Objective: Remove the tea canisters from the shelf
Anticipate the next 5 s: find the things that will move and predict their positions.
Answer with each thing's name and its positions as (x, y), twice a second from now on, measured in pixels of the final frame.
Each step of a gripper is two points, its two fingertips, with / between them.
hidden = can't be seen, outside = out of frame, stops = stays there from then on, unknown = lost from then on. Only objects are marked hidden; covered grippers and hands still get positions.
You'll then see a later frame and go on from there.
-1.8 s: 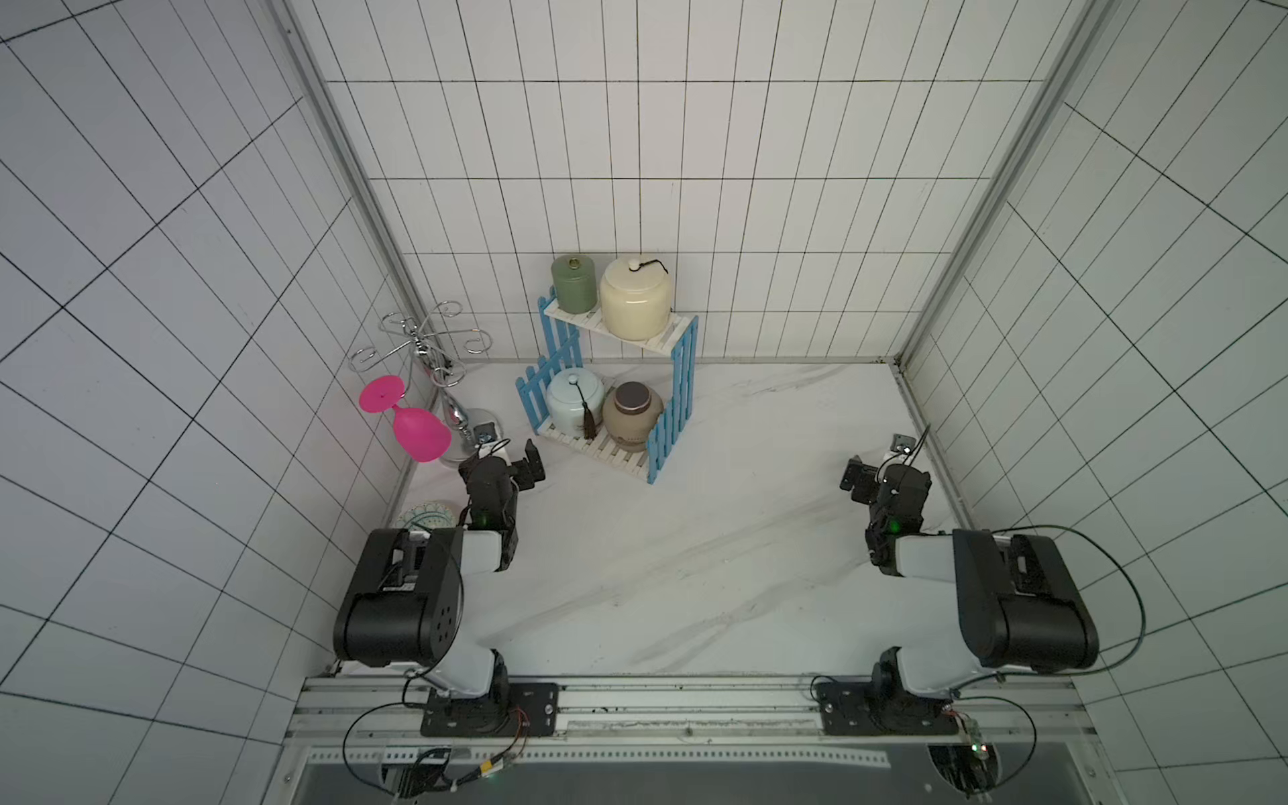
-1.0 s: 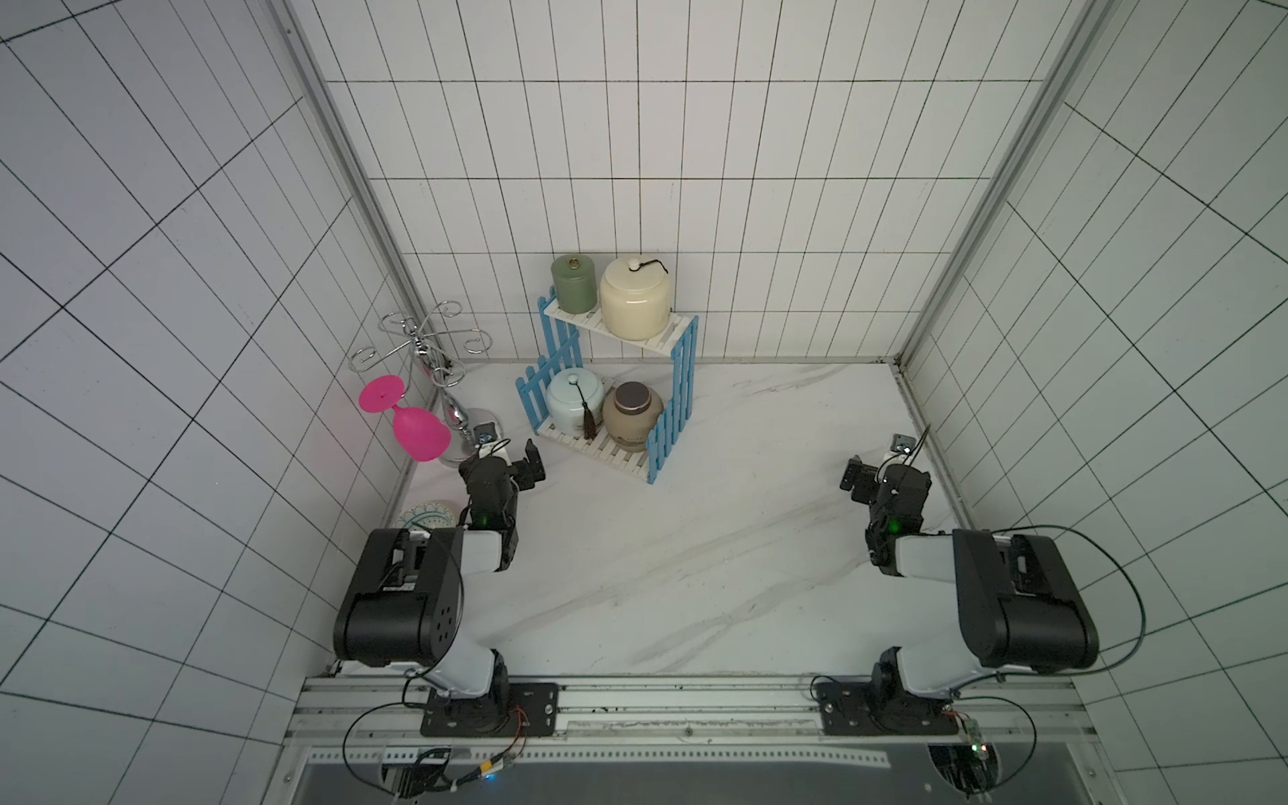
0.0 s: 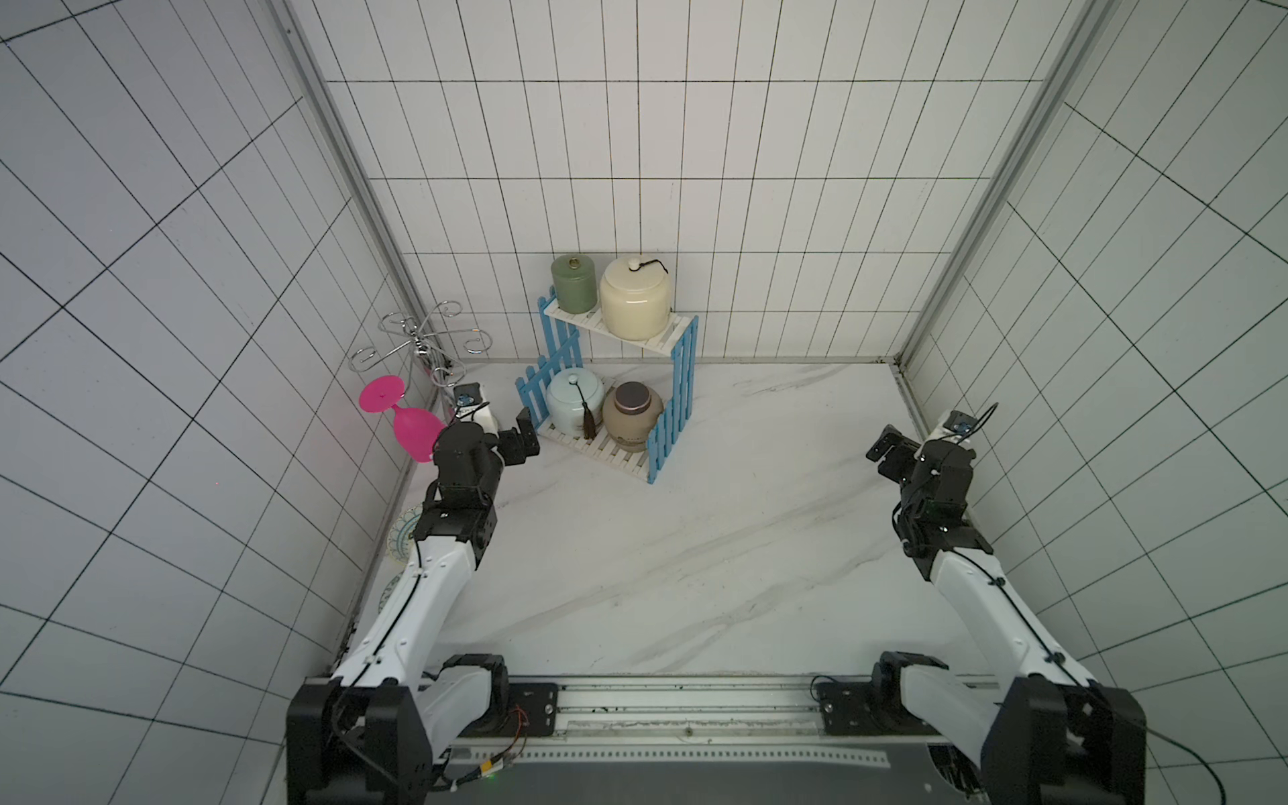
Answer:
blue and white shelf: (610, 382) (610, 382) (610, 382) (610, 382) (610, 382) (610, 382) (617, 382) (625, 382) (644, 385) (665, 388) (682, 392)
large cream canister: (636, 298) (636, 298) (636, 298) (636, 298) (636, 298) (636, 298) (643, 297) (651, 296) (669, 297) (690, 300) (708, 303)
small green canister: (574, 282) (574, 282) (574, 282) (574, 282) (574, 282) (574, 282) (578, 284) (584, 287) (597, 294) (615, 303) (632, 307)
pale blue canister with tassel: (576, 400) (576, 400) (576, 400) (576, 400) (576, 400) (576, 400) (582, 403) (591, 406) (609, 413) (630, 421) (646, 426)
round brown canister: (632, 413) (632, 413) (632, 413) (632, 413) (632, 413) (632, 413) (641, 411) (651, 412) (671, 414) (694, 416) (712, 419)
robot's left gripper: (472, 420)/(526, 412) (468, 450)/(521, 444) (476, 462)/(527, 457) (477, 459)/(528, 456) (477, 458)/(528, 455) (478, 457)/(529, 454) (479, 456)/(530, 454) (479, 456)/(530, 454) (479, 457)/(530, 454) (488, 457)/(538, 457) (498, 460)/(545, 462)
robot's right gripper: (888, 428)/(939, 454) (827, 440)/(871, 469) (748, 432)/(795, 454) (675, 436)/(725, 448) (639, 424)/(687, 432) (649, 431)/(688, 437) (666, 430)/(702, 436) (679, 428)/(702, 428) (702, 426)/(712, 425) (741, 426)/(746, 426) (760, 428)/(764, 429)

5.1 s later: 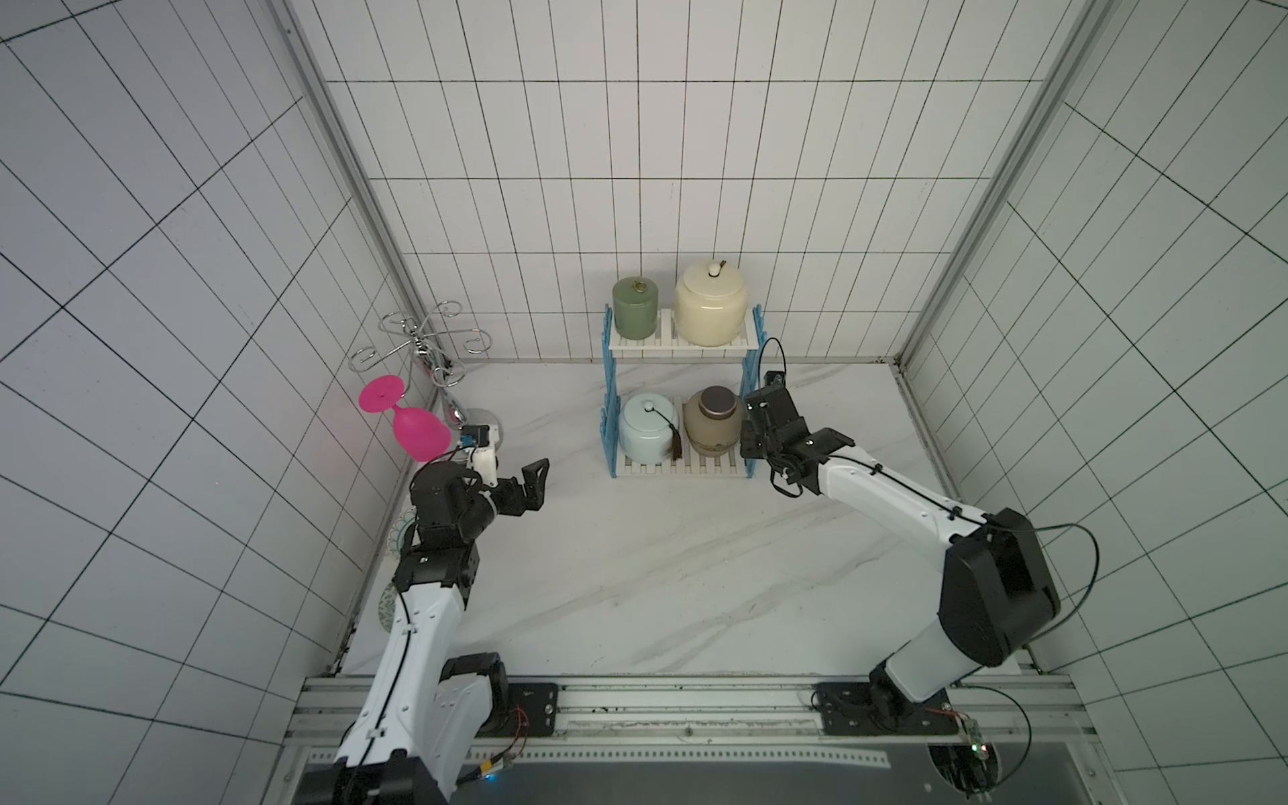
robot's left gripper: (498, 460)/(546, 462) (499, 459)/(547, 463) (501, 459)/(549, 464) (511, 461)/(557, 470) (533, 468)/(574, 485) (541, 470)/(579, 490) stops
robot's right gripper: (762, 429)/(766, 429) (770, 430)/(773, 430) (770, 424)/(788, 426) (755, 404)/(791, 403) (725, 411)/(767, 405) (729, 335)/(783, 327) (713, 285)/(762, 275) (707, 260)/(745, 254) (712, 264)/(739, 260) (713, 265)/(722, 263) (712, 266)/(721, 263)

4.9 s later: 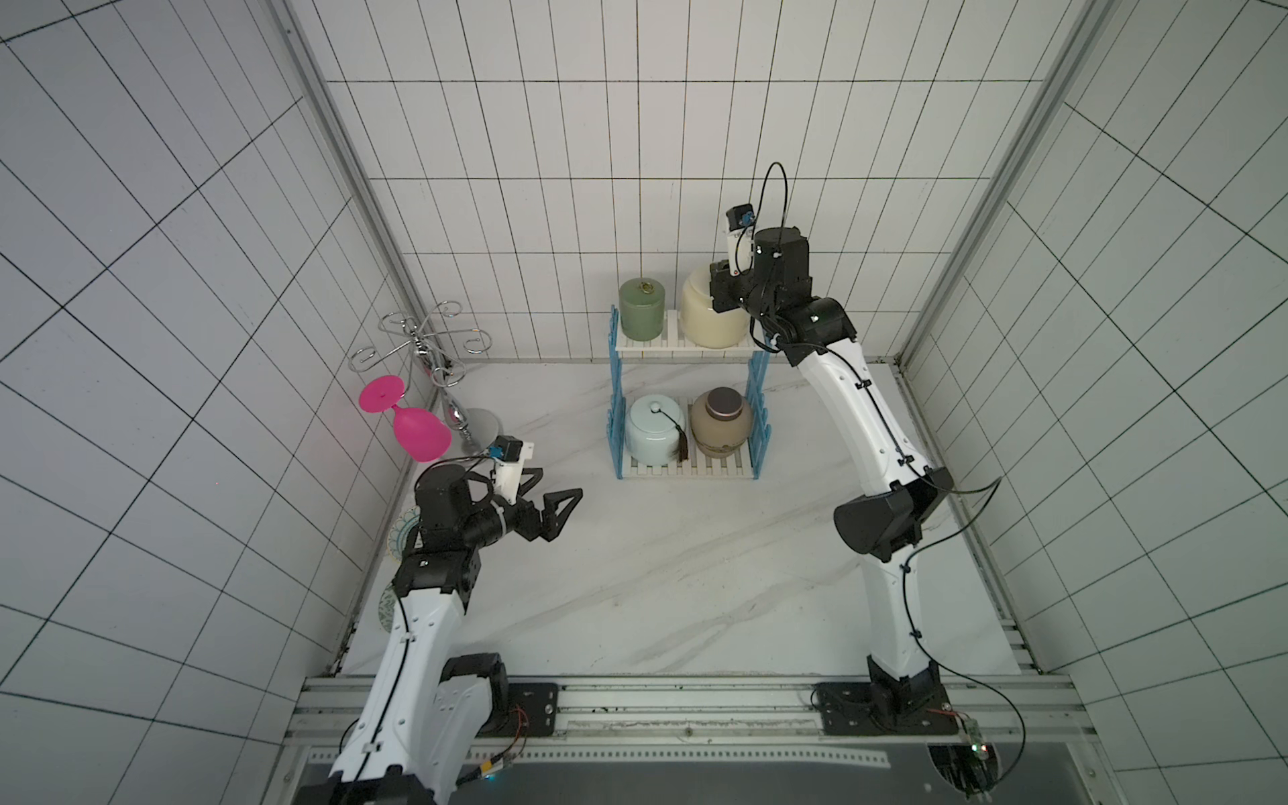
large cream canister: (718, 304) (719, 308) (728, 311) (761, 348) (797, 417) (822, 471) (845, 508) (856, 529) (859, 540) stops
robot's left gripper: (543, 472)/(580, 492) (543, 472)/(580, 492) (543, 472)/(580, 492) (545, 472)/(582, 493) (544, 472)/(581, 493) (545, 473)/(581, 494) (570, 482)/(600, 507) stops
robot's right gripper: (713, 265)/(722, 263) (713, 271)/(721, 268) (722, 262)/(732, 259) (761, 296)/(771, 293) (810, 374)/(821, 372) (825, 436)/(834, 435) (856, 478)/(866, 479) (876, 501)/(885, 504) (877, 511)/(887, 514) (876, 515)/(885, 519) (869, 505)/(892, 515)

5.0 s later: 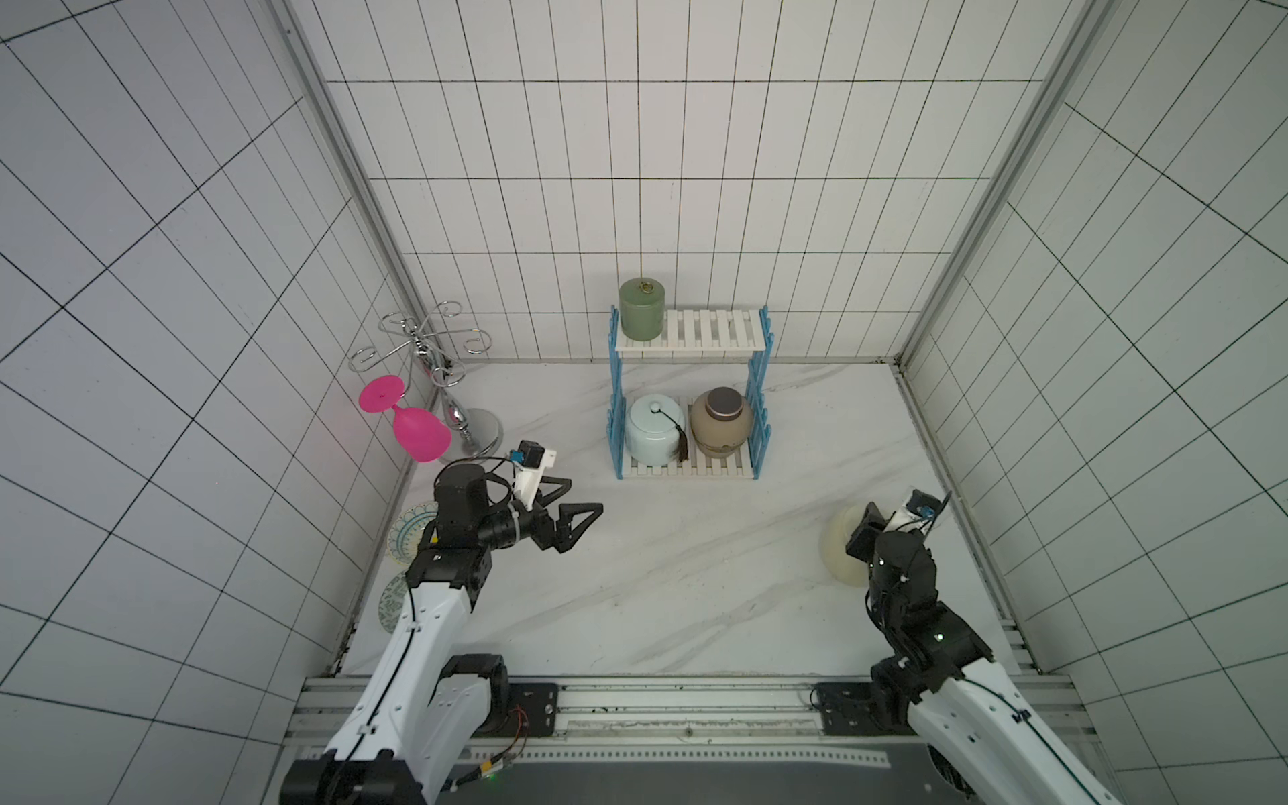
small green canister: (642, 308) (642, 308) (642, 308) (642, 308) (642, 308) (642, 308) (642, 308) (642, 308) (644, 308) (648, 311) (669, 324)
robot's left gripper: (571, 483)/(601, 507) (566, 473)/(596, 495) (558, 424)/(594, 445) (575, 361)/(615, 379) (599, 325)/(641, 341) (607, 302)/(650, 318) (625, 298)/(666, 315) (629, 296)/(668, 312) (637, 289)/(670, 304) (640, 289)/(672, 306) (665, 298)/(695, 320)
robot's right gripper: (869, 505)/(892, 515) (858, 480)/(905, 494) (838, 470)/(900, 472) stops

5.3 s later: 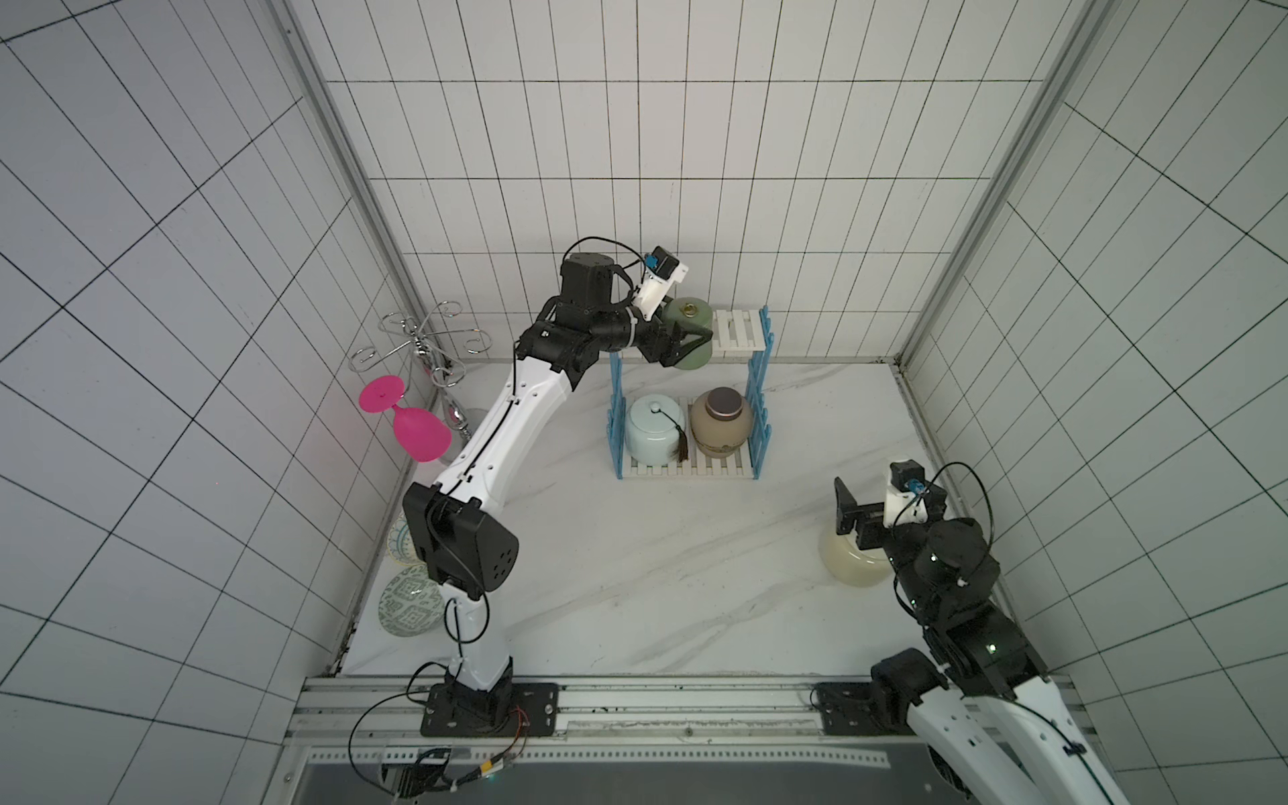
small green canister: (686, 334) (722, 413) (748, 491) (757, 512) (763, 520) (766, 529) (766, 539) stops
robot's left gripper: (686, 308)/(711, 335) (729, 384)/(740, 419) (764, 479)/(766, 519) (761, 482)/(768, 521) (771, 493)/(779, 533) (773, 508)/(781, 547) (776, 519)/(782, 558) (777, 520)/(781, 560) (777, 516)/(781, 566) (777, 514)/(781, 564) (773, 495)/(784, 545)

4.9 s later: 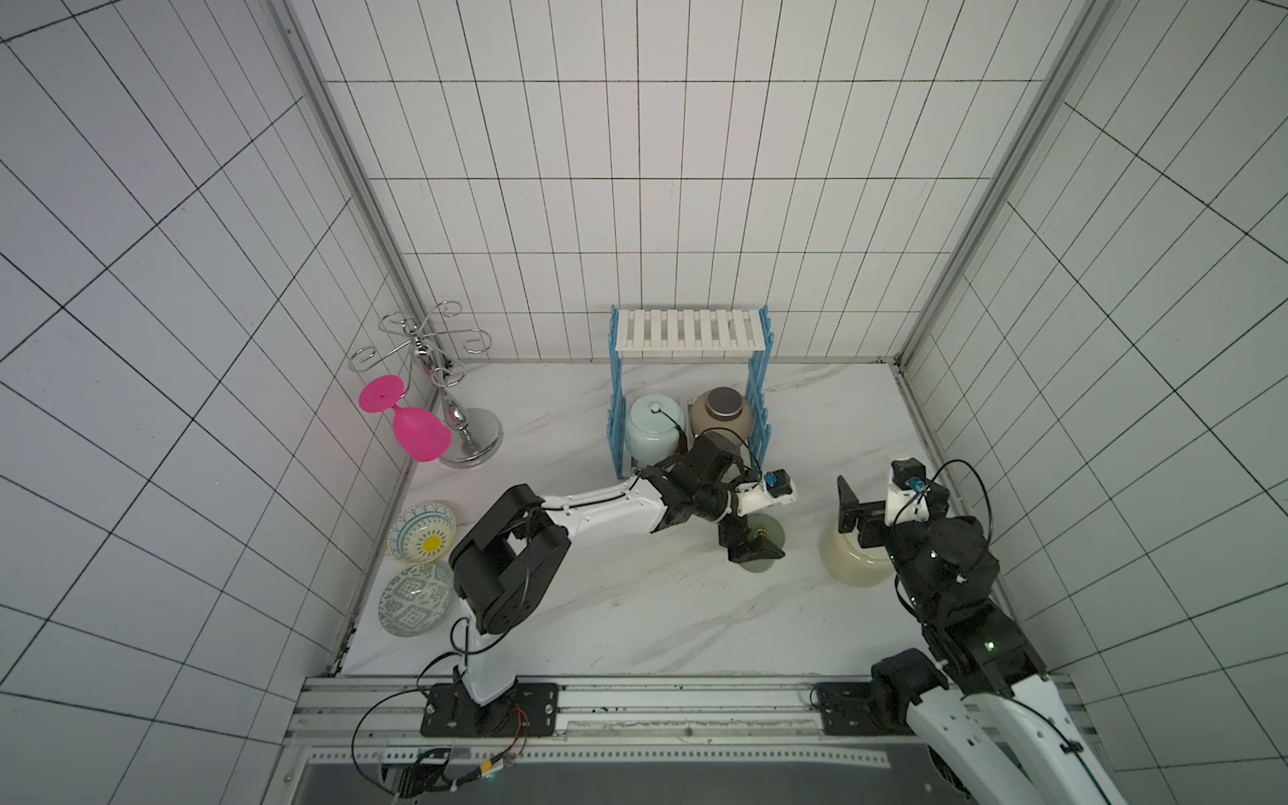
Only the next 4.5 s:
robot's left gripper: (775, 506)/(782, 556) (736, 463)/(757, 509) (666, 437)/(697, 478) (592, 433)/(631, 461) (557, 441)/(598, 462) (558, 465)/(591, 490) (560, 471)/(592, 499) stops
robot's right gripper: (839, 479)/(903, 470) (836, 480)/(899, 471) (819, 471)/(877, 460) (794, 437)/(848, 430) (746, 417)/(797, 407) (723, 407)/(771, 398) (711, 407)/(757, 397) (703, 398)/(747, 388) stops

